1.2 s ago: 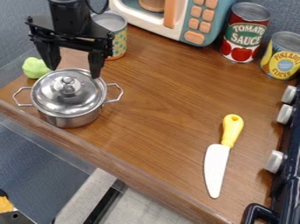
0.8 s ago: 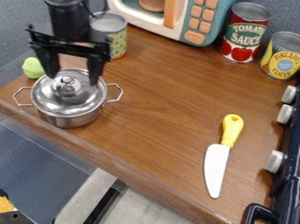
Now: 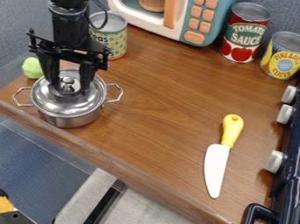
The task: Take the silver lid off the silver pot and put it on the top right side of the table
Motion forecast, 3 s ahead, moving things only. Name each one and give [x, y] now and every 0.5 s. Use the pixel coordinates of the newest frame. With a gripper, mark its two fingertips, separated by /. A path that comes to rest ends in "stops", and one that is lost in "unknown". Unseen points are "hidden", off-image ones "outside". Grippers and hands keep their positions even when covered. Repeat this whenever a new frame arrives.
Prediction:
silver pot lid: [68, 92] [69, 92] [89, 88] [150, 72] [211, 68] [232, 83] [241, 87]
silver two-handled pot: [68, 98] [69, 98] [77, 103] [85, 107] stops
black robot gripper: [53, 84]/[84, 90] [63, 82]/[78, 86] [82, 75]/[98, 79] [143, 59]/[160, 61] [203, 58]/[220, 59] [227, 76]/[245, 78] [235, 79]/[263, 85]

